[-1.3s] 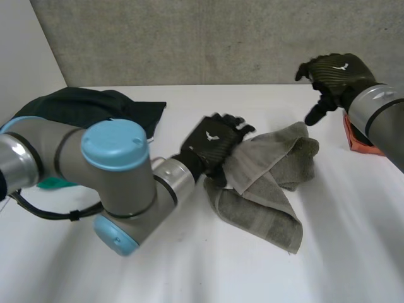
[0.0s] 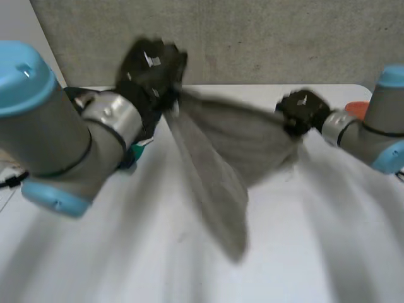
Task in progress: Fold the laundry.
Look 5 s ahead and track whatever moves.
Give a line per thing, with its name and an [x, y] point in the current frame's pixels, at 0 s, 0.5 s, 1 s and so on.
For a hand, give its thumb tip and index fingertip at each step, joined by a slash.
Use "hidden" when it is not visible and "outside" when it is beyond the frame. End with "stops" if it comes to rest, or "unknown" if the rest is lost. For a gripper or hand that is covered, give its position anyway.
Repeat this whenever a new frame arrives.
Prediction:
gray towel: [227, 158] [230, 83] [220, 160] [221, 159] [247, 170] [251, 172] [225, 161] [216, 155] [216, 155] [229, 181] [239, 201]
left robot hand: [170, 106]/[178, 94] [123, 107]/[129, 95] [133, 170]/[136, 158] [133, 139]/[136, 125] [131, 157]/[135, 145] [127, 164]/[130, 152] [120, 152]/[122, 140] [109, 143]/[111, 132] [106, 138]/[106, 128] [102, 177]/[106, 166] [100, 207]/[106, 194]
right robot hand: [288, 130]/[279, 116] [293, 82]/[283, 61] [309, 172]/[290, 127] [298, 194]/[285, 159] [323, 172]/[310, 150] [326, 164]/[312, 147] [294, 176]/[280, 151] [317, 172]/[301, 135] [312, 173]/[308, 153] [343, 193]/[335, 181] [369, 207]/[355, 198]

